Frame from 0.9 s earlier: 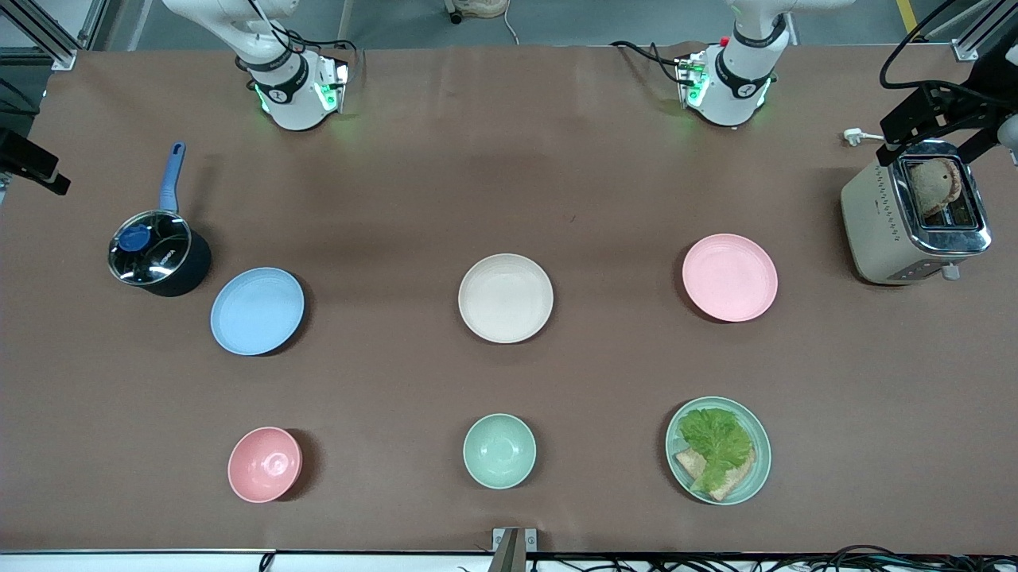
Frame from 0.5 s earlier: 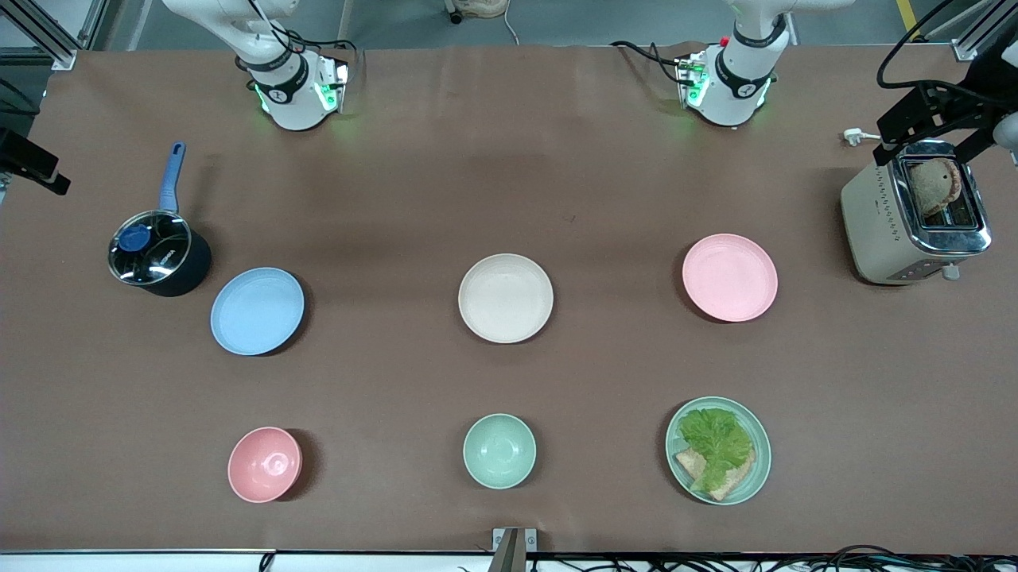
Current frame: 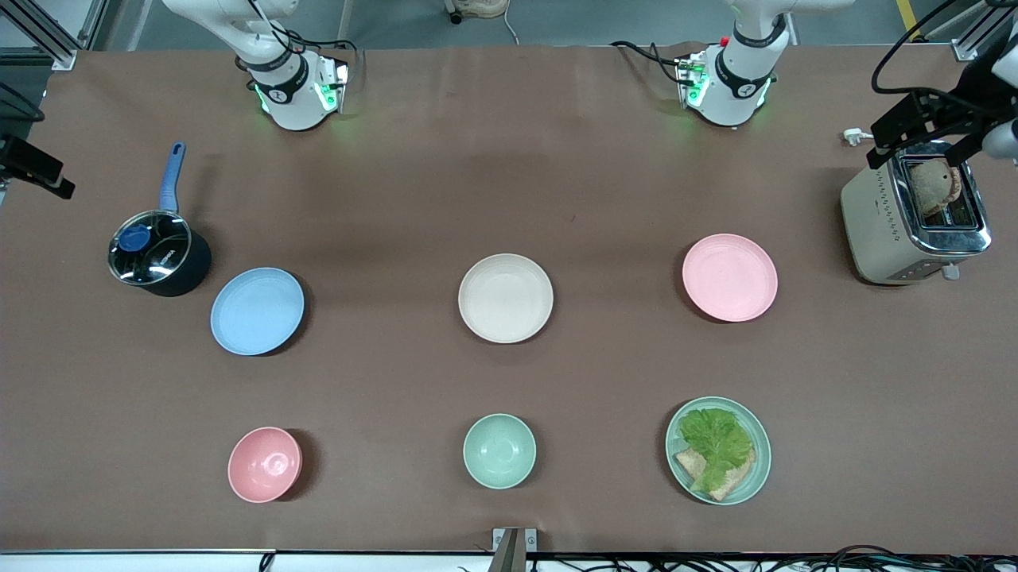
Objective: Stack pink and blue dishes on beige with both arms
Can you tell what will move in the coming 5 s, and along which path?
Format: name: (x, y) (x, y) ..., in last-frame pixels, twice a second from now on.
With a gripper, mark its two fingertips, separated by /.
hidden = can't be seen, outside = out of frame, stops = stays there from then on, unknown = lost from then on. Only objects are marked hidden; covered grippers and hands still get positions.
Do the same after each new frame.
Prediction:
pink plate: (730, 276) (730, 276) (730, 276) (730, 276) (722, 271) (711, 265) (701, 258) (580, 271) (520, 280) (508, 290) (506, 297)
blue plate: (258, 310) (258, 310) (258, 310) (258, 310) (250, 312) (240, 315) (230, 318) (244, 330) (305, 338) (369, 331) (426, 312)
robot's left gripper: (873, 164)/(945, 161) (865, 214)/(924, 216) (818, 260)/(865, 267) (781, 279)/(817, 283) (757, 281)/(785, 285) (761, 284)/(764, 285) (749, 268)/(751, 269) (619, 273)/(621, 274) (551, 280)/(553, 280) (548, 291)/(551, 291) (535, 300)/(560, 301)
robot's right gripper: (1, 187)/(68, 193) (63, 275)/(109, 275) (154, 322)/(188, 311) (189, 323)/(216, 311) (212, 317)/(230, 310) (227, 313)/(230, 312) (192, 319)/(193, 318) (190, 327)/(192, 327) (257, 331)/(260, 332) (312, 323)/(315, 324) (385, 303)/(388, 304)

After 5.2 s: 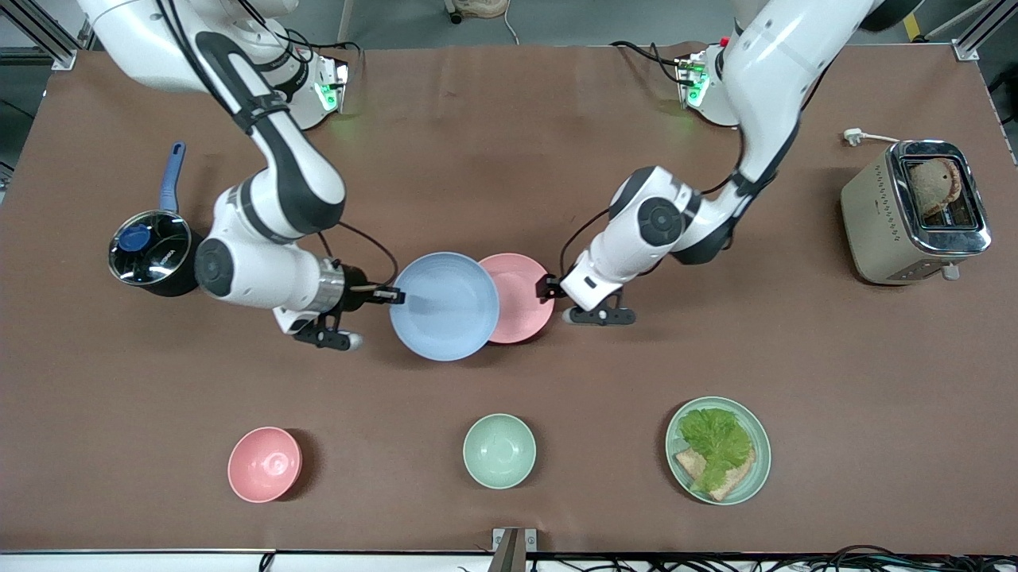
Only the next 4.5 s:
blue plate: (444, 305) (486, 296) (496, 296) (504, 292) stops
robot's left gripper: (544, 300)/(578, 301) (687, 283)/(739, 284) (807, 240)/(869, 239) (878, 192)/(951, 191) (918, 159)/(998, 157) (909, 167)/(988, 167) (910, 165)/(986, 164) (909, 165)/(985, 164) (907, 165)/(982, 165) (900, 164)/(974, 164)
robot's right gripper: (401, 297)/(403, 297) (443, 287)/(446, 287) (454, 285)/(457, 286) (461, 284)/(464, 284) (448, 284)/(470, 286) (315, 319)/(356, 327) (139, 298)/(189, 315) (25, 206)/(87, 222) (17, 191)/(80, 204) (19, 193)/(83, 204)

